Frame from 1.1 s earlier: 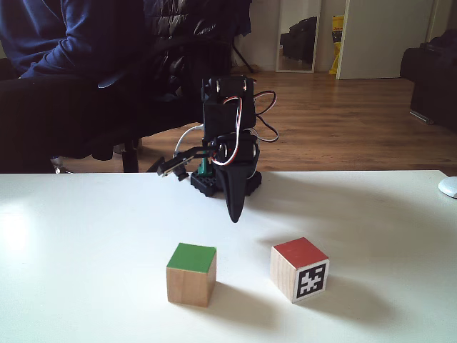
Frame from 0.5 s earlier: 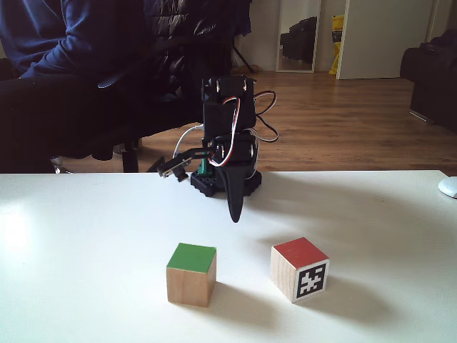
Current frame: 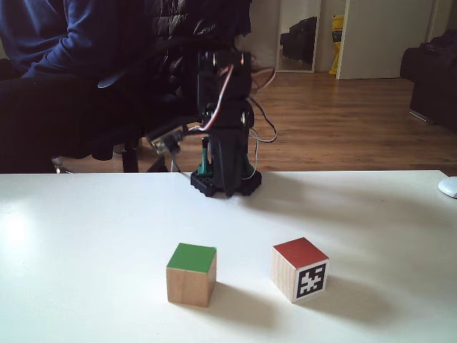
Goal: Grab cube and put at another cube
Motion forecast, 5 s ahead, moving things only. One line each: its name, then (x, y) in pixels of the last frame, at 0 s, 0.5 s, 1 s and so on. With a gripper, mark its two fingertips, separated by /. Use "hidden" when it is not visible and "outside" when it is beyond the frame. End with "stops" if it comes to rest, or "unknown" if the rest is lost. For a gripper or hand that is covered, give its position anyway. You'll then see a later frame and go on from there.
green-topped wooden cube: (191, 275) (191, 275) (191, 275) (191, 275) (191, 275) (190, 278) (233, 226) (295, 191) (318, 203) (313, 212) (307, 222)
gripper: (232, 200)/(230, 196) (226, 192)/(211, 195) (208, 225)/(180, 254) (206, 247)/(178, 284) (206, 269)/(181, 306) (204, 277)/(188, 299) (247, 227)/(240, 239) (298, 192)/(305, 201) (318, 201)/(330, 213) (315, 207)/(325, 221) (309, 220)/(316, 236)

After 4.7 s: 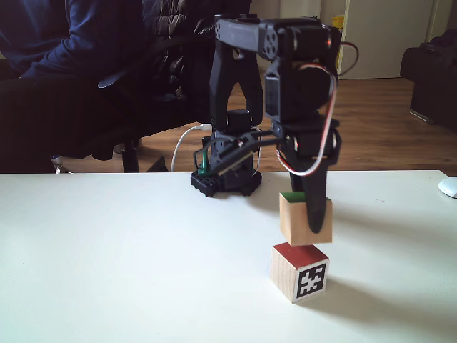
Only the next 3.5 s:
green-topped wooden cube: (306, 218) (308, 225) (309, 230) (309, 233) stops
gripper: (308, 216)/(316, 231) (309, 221)/(317, 238) (313, 227)/(321, 244) (313, 227)/(320, 247) (305, 227)/(313, 258) (306, 197)/(318, 228) (277, 106)/(285, 82) (247, 157)/(248, 130)

